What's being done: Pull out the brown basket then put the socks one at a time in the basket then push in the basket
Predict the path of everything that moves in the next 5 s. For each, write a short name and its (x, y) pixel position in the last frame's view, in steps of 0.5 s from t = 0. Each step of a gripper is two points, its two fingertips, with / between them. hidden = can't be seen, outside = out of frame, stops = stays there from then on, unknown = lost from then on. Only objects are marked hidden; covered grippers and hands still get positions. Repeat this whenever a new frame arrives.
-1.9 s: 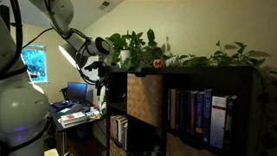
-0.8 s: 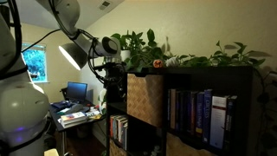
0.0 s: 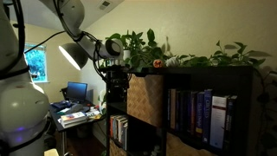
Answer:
gripper: (124, 96)/(113, 97) (131, 90)/(118, 92) (136, 80)/(124, 85) (137, 79)/(125, 85) (139, 73)/(128, 79) (141, 73)/(131, 79) (143, 77)/(133, 83) (142, 81)/(131, 87) (139, 83)/(128, 87) (134, 83)/(122, 87) (136, 80)/(124, 84)

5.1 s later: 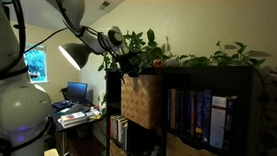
orange patterned sock: (158, 64) (158, 64) (158, 64) (158, 64) (158, 64) (158, 64) (157, 63) (154, 60) (148, 56) (145, 62) (145, 69)
gripper: (137, 78)/(125, 83) (144, 70)/(132, 75) (155, 62)/(143, 68) (160, 57)/(149, 63) (161, 59)/(150, 65) (161, 61)/(151, 66) (159, 62)/(154, 65) (154, 57)/(152, 59) (149, 57)/(147, 58) (146, 64)/(143, 65) (146, 71)/(144, 72)

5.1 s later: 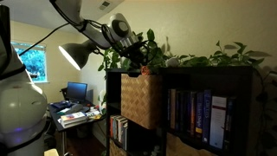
light grey sock: (172, 62) (172, 62) (172, 62) (172, 62) (172, 62) (172, 62) (172, 62) (172, 62) (172, 62) (169, 61) (165, 61)
gripper: (147, 72)/(144, 73) (148, 72)/(145, 74) (150, 71)/(142, 75) (153, 65)/(141, 71) (160, 58)/(149, 64) (166, 54)/(155, 60) (172, 60)/(160, 65) (175, 62)/(165, 66) (173, 64)/(169, 66) (170, 64)/(168, 65) (163, 64)/(161, 65)

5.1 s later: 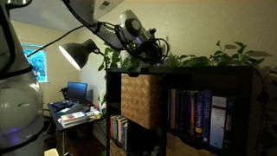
light grey sock: (164, 61) (153, 64) (149, 70) (149, 73) (149, 73) (148, 73) hidden hidden hidden hidden hidden
gripper: (162, 64)/(160, 65) (150, 67)/(148, 67) (146, 74)/(144, 75) (149, 75)/(143, 78) (150, 72)/(139, 76) (148, 72)/(136, 76) (146, 77)/(134, 78) (144, 72)/(132, 74) (138, 71)/(129, 73) (130, 76)/(127, 76) (127, 81)/(126, 81)

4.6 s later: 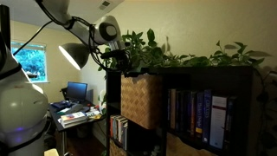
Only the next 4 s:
gripper: (129, 77)/(127, 77) (127, 82)/(127, 82) (132, 83)/(132, 83) (135, 83)/(134, 83) (139, 83)/(139, 83) (140, 83)/(140, 83) (140, 82)/(135, 82) (137, 79)/(127, 79) (135, 79)/(124, 80)

